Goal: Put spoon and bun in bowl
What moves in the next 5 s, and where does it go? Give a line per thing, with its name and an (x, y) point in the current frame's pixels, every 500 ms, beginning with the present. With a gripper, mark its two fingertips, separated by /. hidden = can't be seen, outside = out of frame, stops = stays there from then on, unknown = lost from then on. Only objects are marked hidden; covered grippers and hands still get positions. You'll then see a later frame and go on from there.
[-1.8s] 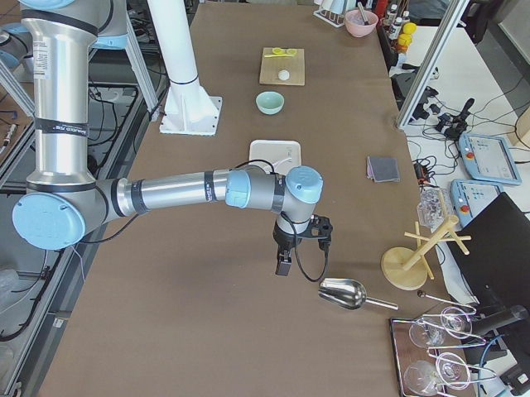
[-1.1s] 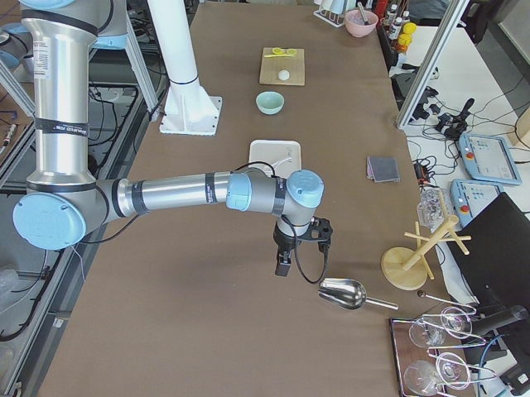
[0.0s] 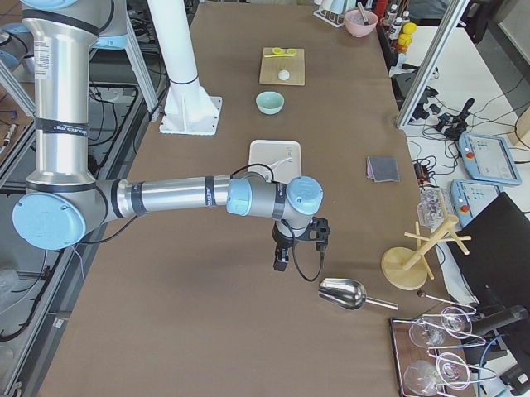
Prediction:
white spoon: (277, 165) (277, 165) (277, 165) (277, 165) (277, 165) (277, 165) (277, 165) (277, 164) (278, 162) (279, 161) (281, 151)
left gripper: (279, 271)/(280, 269) (285, 251)/(285, 248) (286, 223)/(285, 220) (286, 193)/(285, 191) (286, 169)/(284, 166) (281, 168)/(277, 165) (281, 167)/(278, 165) (282, 166)/(279, 164) (283, 164)/(282, 162) (285, 162)/(285, 160) (286, 153)/(286, 151)

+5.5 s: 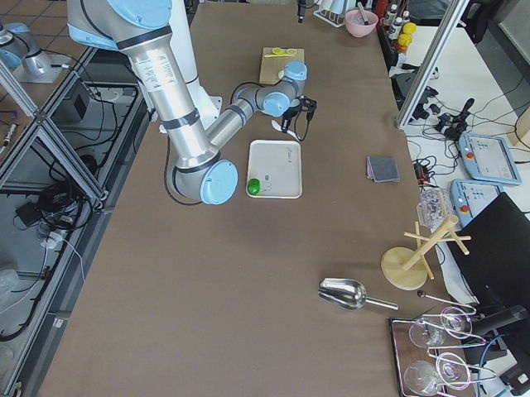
white spoon: (283, 130) (279, 120) (275, 110) (273, 105) (272, 106) (272, 106) hidden hidden hidden hidden hidden
left gripper: (284, 132)/(286, 130) (276, 123)/(278, 120) (269, 113)/(271, 111) (267, 109)/(270, 107) (271, 110)/(275, 108) (273, 113)/(278, 111) (271, 120)/(276, 118) (271, 125)/(275, 124) (272, 130)/(276, 129) (277, 146)/(280, 144) (286, 172)/(288, 170)
right gripper: (300, 23)/(300, 20) (299, 39)/(299, 35) (299, 55)/(299, 51) (295, 66)/(296, 61) (289, 74)/(289, 68) (284, 78)/(285, 72) (283, 78)/(284, 72) (278, 83)/(279, 78) (271, 92)/(272, 86) (273, 85)/(274, 80) (285, 63)/(285, 58)

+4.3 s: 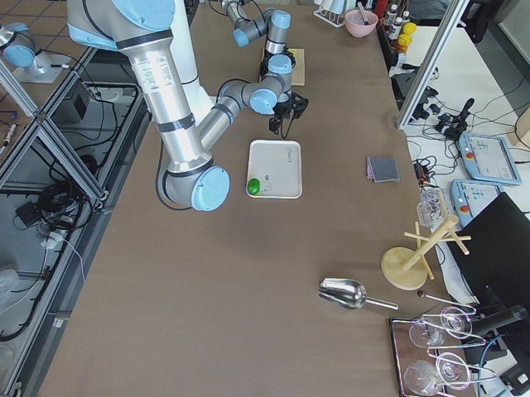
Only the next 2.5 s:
left gripper: (272, 133)/(276, 131) (282, 159)/(284, 157) (291, 186)/(293, 183) (299, 212)/(300, 209) (302, 237)/(303, 235) (306, 262)/(307, 260)
right gripper: (267, 96)/(268, 90) (279, 74)/(280, 69) (290, 51)/(291, 47) (299, 35)/(300, 31) outside outside

